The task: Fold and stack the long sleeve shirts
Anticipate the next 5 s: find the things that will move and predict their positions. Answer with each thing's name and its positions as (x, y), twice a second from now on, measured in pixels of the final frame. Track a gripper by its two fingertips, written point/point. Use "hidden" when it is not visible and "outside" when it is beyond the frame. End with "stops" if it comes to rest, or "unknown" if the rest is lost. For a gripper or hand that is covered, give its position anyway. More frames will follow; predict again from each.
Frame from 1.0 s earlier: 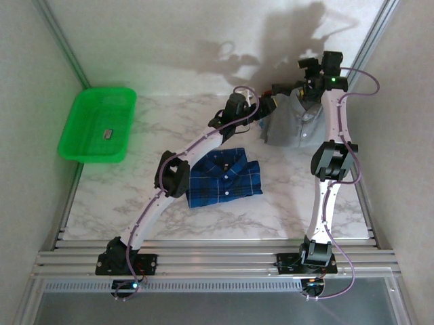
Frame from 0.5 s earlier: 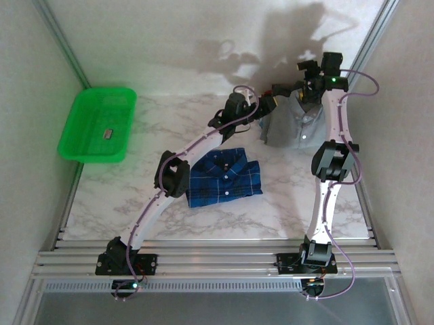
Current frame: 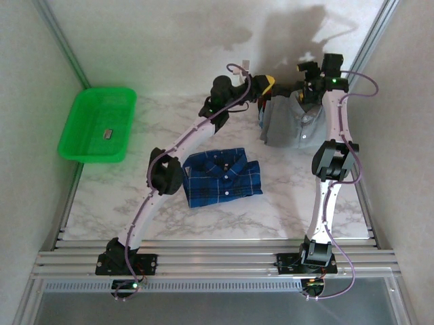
grey button-up shirt: (300, 121) (300, 121) (300, 123) (300, 130) (300, 133) stops
robot's left gripper: (275, 81)/(275, 81) (289, 105)/(289, 104) (276, 109)/(277, 108) (276, 107)/(277, 105) (281, 110)/(281, 109) (260, 79)/(261, 74) (257, 70)/(264, 63) (220, 76)/(234, 70) (183, 168)/(200, 160) (182, 182)/(197, 173) (184, 185)/(198, 175)
robot's right gripper: (299, 71)/(301, 94) (297, 71)/(299, 94) (292, 76)/(294, 98) (290, 86)/(294, 109) (297, 93)/(300, 110) (296, 100)/(301, 118) (303, 97)/(309, 118) (295, 106)/(306, 127) (251, 173)/(270, 181) (242, 173)/(259, 178) (226, 176)/(236, 176)

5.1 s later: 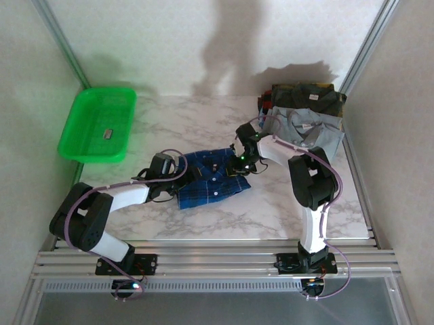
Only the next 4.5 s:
blue plaid shirt: (211, 178) (238, 147) (274, 121) (289, 109) (300, 114) stops
robot's left gripper: (184, 185)/(199, 175) (187, 153)/(201, 144) (188, 145)/(202, 137) (185, 145)/(200, 137) (182, 153)/(197, 145) (176, 148)/(191, 139) (161, 139)/(176, 129) (121, 162)/(143, 154) (115, 161)/(138, 154) (115, 158)/(138, 152)
robot's right gripper: (230, 175)/(233, 176) (253, 138)/(253, 138) (279, 108)/(280, 108) (310, 105)/(311, 105) (323, 118)/(333, 123) (329, 91)/(350, 104) (320, 107)/(341, 121) (282, 173)/(306, 175) (285, 161)/(309, 164) (290, 157)/(313, 161)

